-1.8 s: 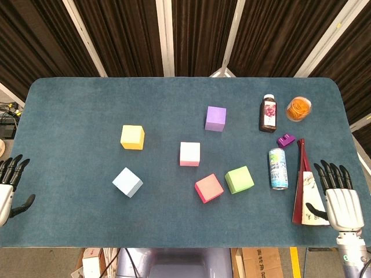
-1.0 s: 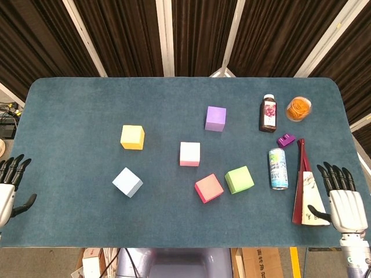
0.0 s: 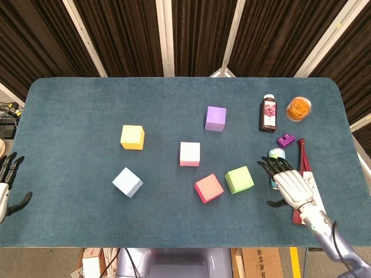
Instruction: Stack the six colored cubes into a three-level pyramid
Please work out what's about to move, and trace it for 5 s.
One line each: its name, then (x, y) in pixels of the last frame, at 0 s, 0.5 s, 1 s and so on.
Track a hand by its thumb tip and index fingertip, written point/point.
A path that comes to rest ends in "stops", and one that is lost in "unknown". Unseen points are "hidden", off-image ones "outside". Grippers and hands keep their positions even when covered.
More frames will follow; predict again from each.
purple cube: (216, 119) (216, 119) (216, 119) (216, 119) (216, 119) (216, 119) (216, 119) (215, 120) (215, 121) (217, 120) (226, 123)
left robot hand: (31, 193)/(24, 157) (29, 191)/(22, 155) (26, 188)/(17, 152) (22, 185)/(12, 150) (19, 183)/(8, 149) (18, 183)/(7, 149) (20, 184)/(8, 149) (20, 185)/(9, 150) (21, 185)/(10, 150) (19, 184)/(6, 149) (14, 182)/(0, 148)
right robot hand: (267, 202)/(257, 162) (249, 185)/(242, 145) (233, 163)/(231, 125) (222, 144)/(225, 108) (216, 135)/(221, 102) (214, 133)/(220, 103) (215, 133)/(221, 103) (214, 133)/(219, 104) (212, 132)/(218, 108) (214, 129)/(220, 109) (224, 132)/(228, 111)

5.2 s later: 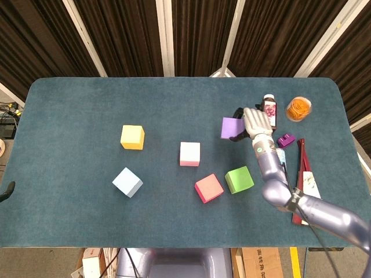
purple cube: (232, 129) (246, 146) (232, 153) (223, 154) (217, 155) (215, 155) (211, 155) stops
right robot hand: (230, 138)/(234, 117) (243, 154)/(247, 133) (231, 160)/(233, 141) (222, 161)/(224, 142) (217, 161)/(219, 142) (214, 161)/(216, 142) (210, 161)/(213, 142) (207, 161)/(210, 142) stops

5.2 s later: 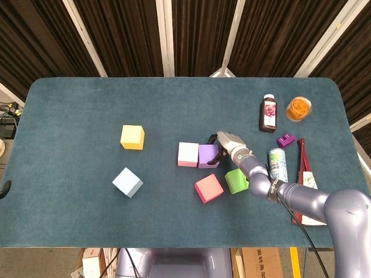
right robot hand: (208, 163)/(208, 144) (207, 162)/(208, 143) (206, 161)/(207, 142) (206, 161)/(207, 141) (207, 161)/(207, 139) (208, 161)/(207, 137) (208, 164)/(206, 137) (213, 167)/(211, 135) (225, 172)/(224, 144) (231, 181)/(230, 160) (225, 183)/(224, 163)

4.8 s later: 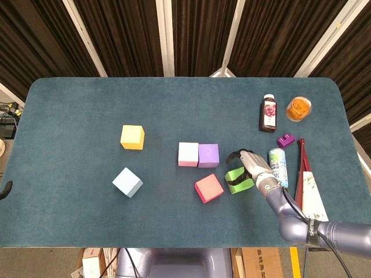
left robot hand: (11, 181)/(0, 148) (12, 181)/(0, 148) (10, 181)/(0, 148) (10, 181)/(0, 148) (12, 181)/(1, 147) (26, 182)/(15, 143) (45, 173)/(44, 131) (71, 163)/(75, 124) (96, 152)/(102, 118) (118, 146)/(124, 116) (129, 148)/(135, 121)
right robot hand: (228, 182)/(227, 162) (221, 183)/(220, 163) (217, 184)/(215, 164) (218, 182)/(216, 162) (238, 172)/(238, 147) (274, 165)/(286, 122) (302, 198)/(313, 157) (296, 202)/(303, 162) (296, 203)/(302, 163) (300, 202)/(307, 162) (303, 200)/(312, 161)

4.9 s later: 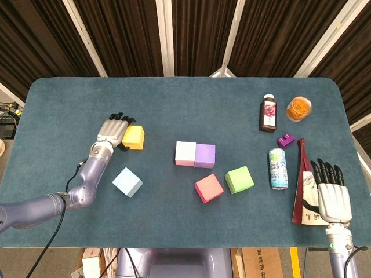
yellow cube: (133, 137) (133, 137) (134, 138) (141, 140) (149, 143) (159, 149) (162, 151) (162, 153) stops
left robot hand: (129, 148)/(135, 121) (131, 147)/(136, 123) (133, 146)/(137, 124) (139, 148)/(144, 125) (145, 152)/(152, 129) (155, 158)/(161, 135) (160, 160)/(165, 137) (161, 162)/(165, 138) (163, 161)/(168, 138) stops
right robot hand: (303, 200)/(311, 162) (304, 199)/(315, 161) (304, 198)/(316, 160) (306, 198)/(319, 159) (309, 197)/(324, 159) (312, 196)/(328, 158) (314, 196)/(330, 157) (314, 196)/(330, 157) (315, 196)/(332, 157) stops

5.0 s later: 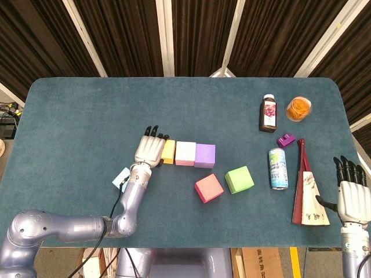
left robot hand: (163, 160)/(168, 137) (165, 161)/(169, 137) (165, 161)/(170, 137) (166, 163)/(172, 136) (164, 163)/(172, 129) (135, 153)/(138, 111) (75, 168)/(69, 126) (45, 180)/(31, 143) (28, 185)/(8, 150) (27, 182)/(5, 147) (28, 181)/(5, 147)
right robot hand: (317, 196)/(334, 158) (317, 196)/(335, 158) (318, 196)/(336, 158) (318, 196)/(336, 158) (317, 197)/(335, 158) (305, 200)/(318, 160) (280, 199)/(278, 157) (266, 198)/(258, 160) (254, 197)/(243, 162) (248, 194)/(236, 163) (245, 190)/(235, 163)

